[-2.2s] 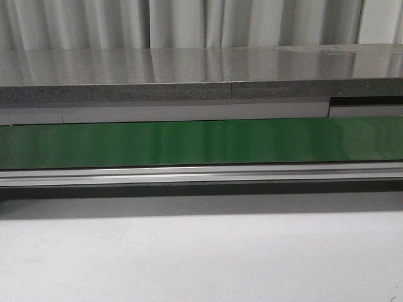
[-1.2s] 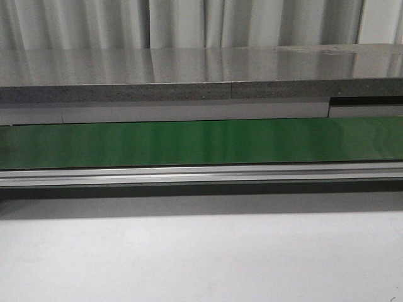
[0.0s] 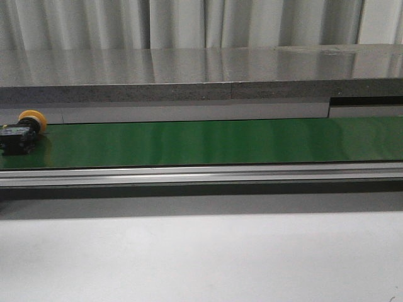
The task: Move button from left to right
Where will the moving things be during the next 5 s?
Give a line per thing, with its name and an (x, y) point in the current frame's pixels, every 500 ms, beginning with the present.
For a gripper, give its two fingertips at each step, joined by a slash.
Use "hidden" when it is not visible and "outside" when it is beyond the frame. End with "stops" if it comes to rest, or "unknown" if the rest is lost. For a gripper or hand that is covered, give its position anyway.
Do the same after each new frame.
black push button with yellow cap: (23, 133) (51, 132) (79, 131) (107, 131) (132, 130) (155, 130) (178, 129) (201, 129) (226, 128) (244, 126) (258, 123)
robot's right gripper: outside outside outside outside outside outside outside outside (288, 49)/(329, 52) (237, 113)/(269, 111) (246, 144)/(269, 140)

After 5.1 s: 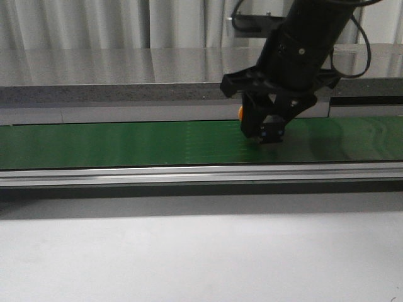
black push button with yellow cap: (261, 122) (397, 33) hidden hidden hidden hidden hidden hidden hidden hidden hidden
robot's right gripper: (245, 137)/(268, 134) (392, 43)/outside outside outside outside outside outside outside outside outside outside

